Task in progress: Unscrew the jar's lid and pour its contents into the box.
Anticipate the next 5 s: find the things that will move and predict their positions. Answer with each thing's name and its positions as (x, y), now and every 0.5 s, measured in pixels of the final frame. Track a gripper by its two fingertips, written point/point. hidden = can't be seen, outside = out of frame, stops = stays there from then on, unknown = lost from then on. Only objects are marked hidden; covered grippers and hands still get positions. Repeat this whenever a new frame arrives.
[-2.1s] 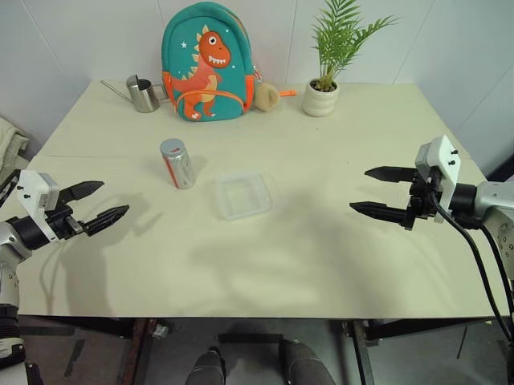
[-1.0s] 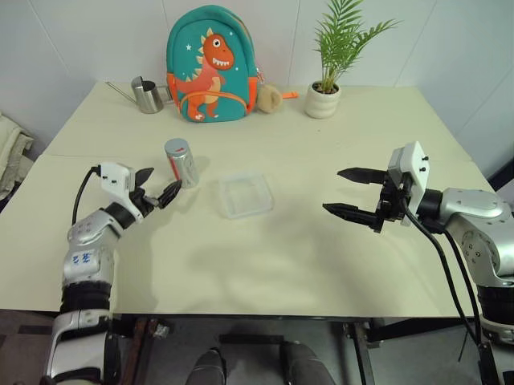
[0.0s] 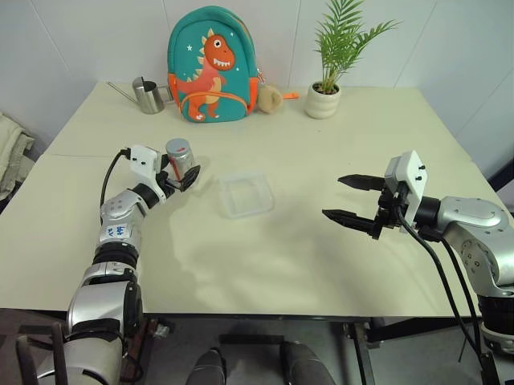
silver jar with red stripe: (183, 166) (183, 166) (192, 166) (204, 165) (215, 165) (220, 174) (226, 183) (227, 184) (227, 184) (228, 187) (230, 194)
grey lid with red arrow: (177, 147) (177, 147) (187, 146) (198, 146) (210, 146) (216, 152) (223, 158) (224, 160) (224, 160) (224, 163) (226, 170)
left gripper: (200, 165)/(173, 155) (202, 160)/(176, 150) (209, 165)/(188, 154) (216, 167)/(202, 155) (226, 170)/(215, 156) (230, 179)/(220, 163) (234, 188)/(226, 169) (234, 189)/(227, 171) (234, 189)/(227, 171) (235, 193)/(228, 173) (237, 201)/(232, 178)
right gripper: (322, 211)/(337, 179) (322, 207)/(338, 176) (306, 195)/(325, 164) (287, 181)/(309, 150) (257, 161)/(285, 131) (234, 167)/(263, 138) (211, 172)/(242, 144) (202, 169)/(230, 144) (202, 166)/(226, 144) (203, 169)/(223, 146) (206, 180)/(220, 152)

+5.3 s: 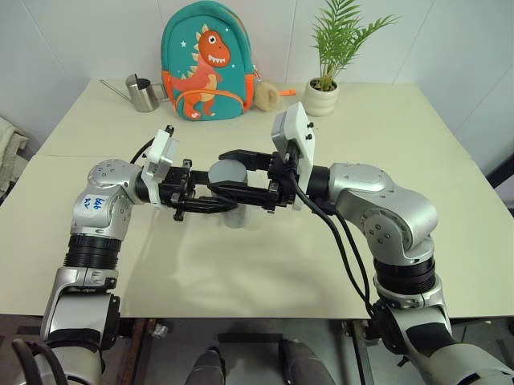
silver jar with red stripe: (231, 198) (226, 196) (224, 199) (225, 201) (224, 203) (221, 202) (218, 201) (227, 203) stops
grey lid with red arrow: (227, 174) (221, 173) (220, 175) (222, 177) (222, 179) (220, 178) (217, 178) (226, 179) stops
left gripper: (239, 206)/(234, 180) (233, 205)/(229, 180) (231, 208)/(227, 182) (232, 209)/(228, 184) (231, 211)/(227, 186) (229, 210)/(225, 185) (226, 209)/(222, 184) (234, 211)/(231, 186) (236, 212)/(232, 186) stops
right gripper: (207, 186)/(218, 156) (195, 194)/(212, 154) (178, 193)/(195, 147) (179, 185)/(195, 141) (182, 186)/(198, 142) (203, 189)/(218, 146) (232, 189)/(248, 148) (197, 189)/(214, 147) (186, 190)/(201, 149) (187, 190)/(202, 149) (206, 190)/(221, 148)

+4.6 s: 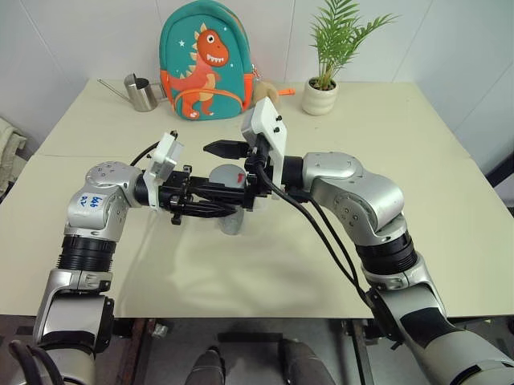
right gripper: (187, 189)/(202, 148) (209, 190)/(225, 149) (228, 192)/(244, 152) (247, 194)/(263, 154) (214, 177)/(231, 137) (198, 187)/(213, 147) (193, 188)/(205, 148) (193, 187)/(205, 147) (199, 187)/(212, 148) (207, 190)/(219, 150) (215, 193)/(227, 152)

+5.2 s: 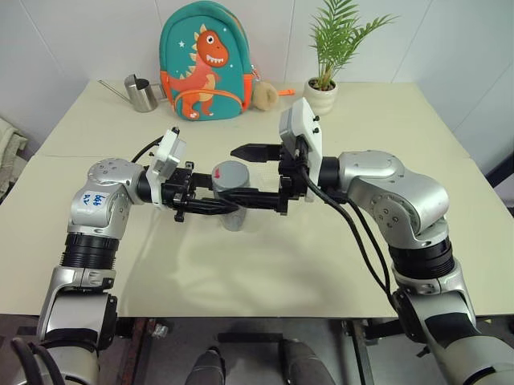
right gripper: (218, 194)/(230, 153) (223, 196)/(234, 156) (228, 199)/(239, 159) (223, 197)/(235, 155) (218, 192)/(230, 150) (218, 192)/(228, 154) (218, 190)/(227, 158) (218, 190)/(226, 158) (218, 188)/(225, 156) (218, 184)/(223, 152) (219, 183)/(222, 151)

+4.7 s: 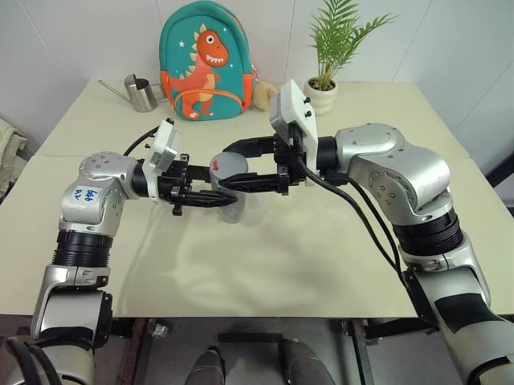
silver jar with red stripe: (230, 192) (232, 192) (233, 192) (233, 188) (232, 187) (231, 186) (230, 188) (231, 190) (233, 182) (254, 208) (224, 182)
grey lid with red arrow: (229, 167) (229, 167) (231, 165) (232, 162) (230, 162) (229, 161) (228, 162) (229, 164) (228, 155) (248, 113) (318, 146)
left gripper: (239, 199)/(233, 175) (240, 200)/(234, 176) (241, 199)/(235, 175) (241, 196)/(236, 171) (239, 195)/(234, 171) (239, 194)/(234, 169) (239, 196)/(233, 171) (239, 199)/(234, 173) (243, 189)/(234, 168) (262, 218)/(257, 196) (232, 191)/(225, 172)
right gripper: (218, 182)/(222, 150) (220, 184)/(223, 150) (223, 182)/(223, 148) (224, 179)/(222, 145) (223, 178)/(221, 144) (223, 177)/(219, 144) (221, 179)/(219, 146) (222, 181)/(219, 148) (216, 169)/(221, 138) (231, 125)/(247, 96) (302, 151)/(322, 135)

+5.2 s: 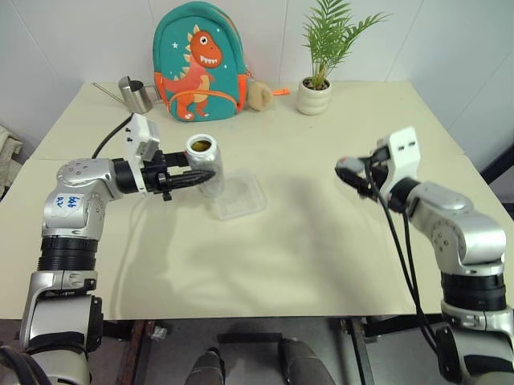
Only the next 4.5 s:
silver jar with red stripe: (206, 166) (181, 136) (195, 139) (215, 144) (234, 149) (220, 142) (198, 133) (185, 134) (183, 152) (181, 169)
grey lid with red arrow: (351, 168) (334, 219) stops
left gripper: (215, 173)/(206, 157) (192, 142)/(180, 129) (207, 144)/(196, 133) (226, 148)/(217, 139) (245, 152)/(239, 145) (231, 147)/(219, 137) (210, 141)/(190, 127) (198, 138)/(171, 129) (198, 158)/(170, 146) (198, 179)/(169, 163)
right gripper: (335, 168)/(356, 159) (321, 219)/(341, 210) (315, 218)/(336, 201) (312, 214)/(331, 189) (309, 209)/(326, 177) (311, 208)/(326, 175) (313, 206)/(326, 173) (314, 201)/(326, 167) (313, 200)/(322, 167) (312, 199)/(319, 167)

